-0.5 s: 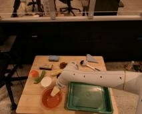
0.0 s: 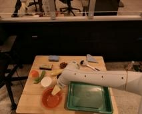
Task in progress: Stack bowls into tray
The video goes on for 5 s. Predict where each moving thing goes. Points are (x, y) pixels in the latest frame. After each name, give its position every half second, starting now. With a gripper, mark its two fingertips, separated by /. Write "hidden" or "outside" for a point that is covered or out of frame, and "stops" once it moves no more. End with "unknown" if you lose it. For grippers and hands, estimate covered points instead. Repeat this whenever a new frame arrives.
orange bowl: (52, 98) (52, 98) (52, 98) (52, 98) (52, 98) (50, 99) (49, 98) (52, 95) (55, 92) (62, 88) (69, 85)
robot's right gripper: (53, 93)/(62, 81) (54, 93)/(64, 82) (51, 95)/(60, 85) (50, 96)/(57, 87) (53, 95)/(55, 92) (53, 93)/(53, 93) (53, 92)/(54, 92) (54, 90)/(54, 89) (58, 85)/(59, 84) (66, 82)/(67, 81) (75, 80)/(76, 79)

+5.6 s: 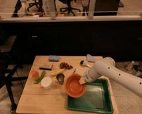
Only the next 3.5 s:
orange bowl: (76, 86) (79, 87) (82, 88) (84, 89) stops
robot's right gripper: (81, 81)/(82, 81) (84, 83)/(85, 83) (87, 85)/(88, 84) (90, 87)/(91, 86) (90, 87)/(91, 87) (90, 87)/(91, 87) (89, 87)/(92, 86) (86, 88)/(96, 85)

